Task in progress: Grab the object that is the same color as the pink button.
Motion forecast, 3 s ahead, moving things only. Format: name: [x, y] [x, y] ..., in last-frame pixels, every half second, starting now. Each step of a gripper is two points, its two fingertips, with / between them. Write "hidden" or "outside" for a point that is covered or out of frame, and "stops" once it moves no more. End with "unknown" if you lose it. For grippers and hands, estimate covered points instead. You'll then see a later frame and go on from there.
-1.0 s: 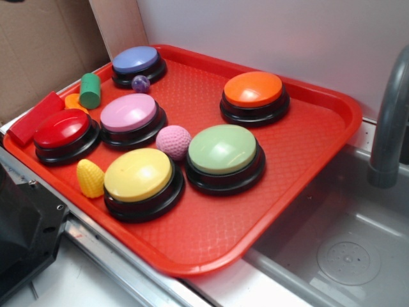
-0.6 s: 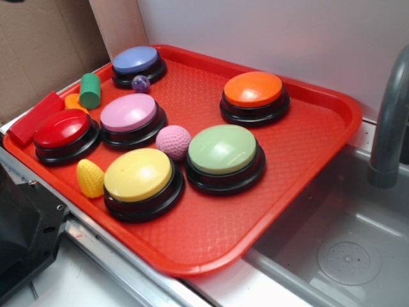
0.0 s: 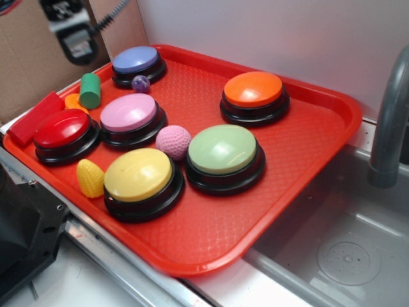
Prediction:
pink golf ball: [173, 143] [173, 143] [173, 143] [174, 144] [174, 145] [167, 133] [151, 97]
robot's right gripper: [78, 24]/[90, 51] [169, 65]/[162, 96] [195, 109]/[181, 135] [196, 128]/[180, 151] [193, 135]/[183, 148] [187, 135]/[181, 143] [166, 89]/[167, 96]

